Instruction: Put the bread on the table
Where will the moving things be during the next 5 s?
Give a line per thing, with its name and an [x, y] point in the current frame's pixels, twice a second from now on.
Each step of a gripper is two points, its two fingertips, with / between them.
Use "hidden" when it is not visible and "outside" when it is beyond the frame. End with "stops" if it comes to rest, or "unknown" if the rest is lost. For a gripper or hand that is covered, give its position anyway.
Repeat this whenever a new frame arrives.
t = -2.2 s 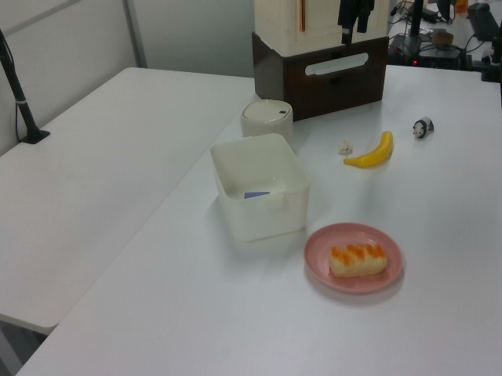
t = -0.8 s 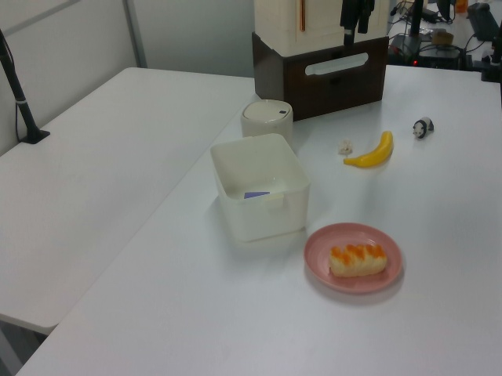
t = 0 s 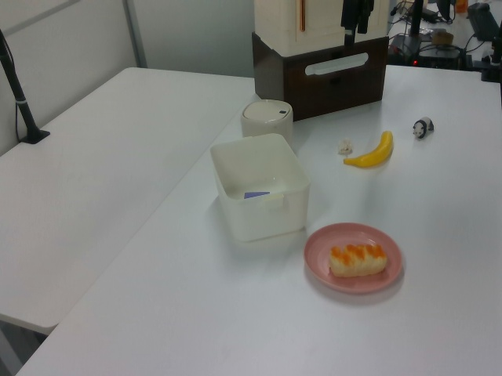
gripper: [362, 34]/[350, 46] [362, 34]/[350, 46] [363, 35]/[351, 47] [365, 36]/[355, 48] [366, 69]/[369, 85] [385, 130]/[393, 156] [369, 171]/[374, 199] [366, 220]/[375, 252] [369, 229]/[379, 262] [365, 245]/[373, 271] [364, 255]/[365, 259]

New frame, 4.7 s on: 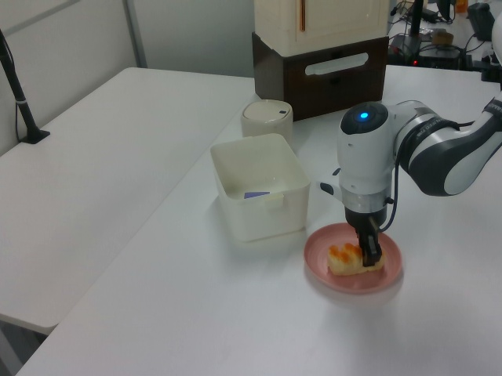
bread loaf with orange top: [356, 259] [352, 250] [356, 187] [351, 158] [351, 169] [357, 182] [360, 190] stops
gripper: [365, 250]/[369, 266] [362, 248]/[363, 252] [366, 169]/[367, 172] [359, 146]/[360, 149] [361, 169]/[362, 172] [363, 170]/[366, 178] [358, 157]/[368, 182] [343, 119]/[346, 143] [344, 80]/[339, 99] [347, 57]/[333, 71] [345, 53]/[330, 67]

